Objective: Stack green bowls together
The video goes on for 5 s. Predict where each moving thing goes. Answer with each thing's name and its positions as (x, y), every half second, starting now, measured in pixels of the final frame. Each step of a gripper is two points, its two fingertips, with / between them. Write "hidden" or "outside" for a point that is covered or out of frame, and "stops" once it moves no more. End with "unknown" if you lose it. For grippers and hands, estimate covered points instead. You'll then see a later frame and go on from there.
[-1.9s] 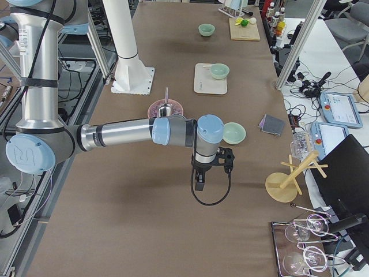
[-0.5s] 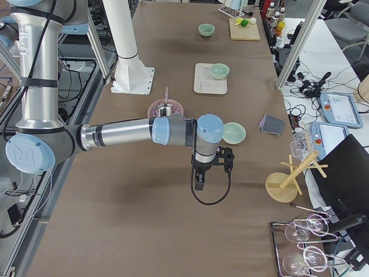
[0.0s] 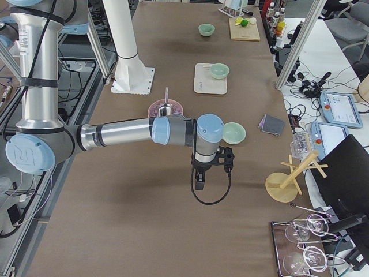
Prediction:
robot's left gripper: outside outside outside (214, 2)/(215, 7) (213, 8)/(214, 13) (212, 17)/(213, 21) (209, 20)/(210, 25) (209, 23)/(209, 26) (208, 25)/(208, 26) stops
robot's right gripper: (199, 167)/(198, 187) (200, 166)/(199, 186) (201, 164)/(201, 184) (204, 162)/(204, 181) (206, 158)/(206, 177) (212, 151)/(213, 170) (211, 148)/(214, 166) stops

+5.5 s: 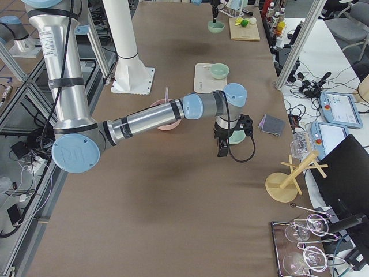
green bowl: (216, 27) (220, 28) (224, 28) (227, 30) (228, 37) (229, 44) stops
robot's left gripper: (214, 23)/(214, 23) (220, 21)/(220, 21) (223, 22)/(223, 22) (225, 30)/(225, 30) (226, 37)/(226, 37) (225, 40)/(225, 40) stops
robot's right gripper: (216, 140)/(220, 156) (226, 132)/(230, 148) (234, 129)/(238, 143) (238, 133)/(241, 146) (236, 135)/(239, 148) (234, 137)/(236, 149) (234, 142)/(235, 146) (234, 141)/(234, 144) (234, 141)/(235, 144) stops

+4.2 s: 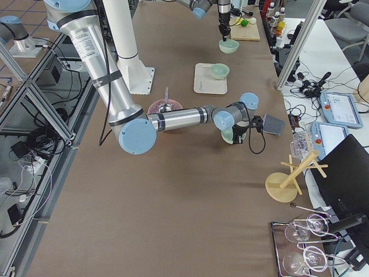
green bowl: (229, 46) (229, 46) (229, 46) (228, 46) (227, 50) (226, 55) (225, 59) (222, 61) (219, 63) stops
green bowl: (234, 133) (233, 132) (233, 131) (234, 129) (236, 124) (238, 120) (240, 116) stops
robot's left gripper: (225, 41)/(225, 41) (225, 41)/(225, 41) (225, 41)/(225, 41) (224, 40)/(224, 41) (222, 45)/(222, 45) (220, 51)/(220, 51) (221, 53)/(221, 53) (219, 53)/(219, 54) (216, 56)/(216, 56) stops
robot's right gripper: (234, 140)/(235, 143) (234, 139)/(234, 142) (234, 140)/(234, 140) (235, 137)/(235, 138) (237, 131)/(237, 131) (239, 126)/(239, 127) stops

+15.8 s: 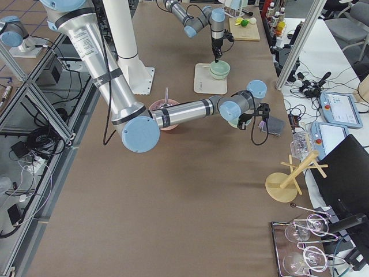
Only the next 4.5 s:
green bowl: (239, 117) (239, 117) (239, 118) (239, 118) (239, 118) (240, 111) (240, 101) (239, 91) (232, 80) (226, 69)
robot's left gripper: (217, 62)/(217, 62) (217, 62)/(217, 62) (217, 62)/(217, 62) (217, 62)/(217, 63) (216, 62)/(218, 64) (216, 57)/(221, 63) (218, 48)/(222, 54) (219, 39)/(222, 44) stops
robot's right gripper: (239, 126)/(239, 127) (239, 126)/(239, 127) (239, 126)/(239, 127) (239, 127)/(239, 127) (239, 127)/(239, 127) (239, 124)/(239, 124) (239, 114)/(239, 115) (239, 98)/(239, 99) (235, 81)/(235, 81) (224, 73)/(224, 74)

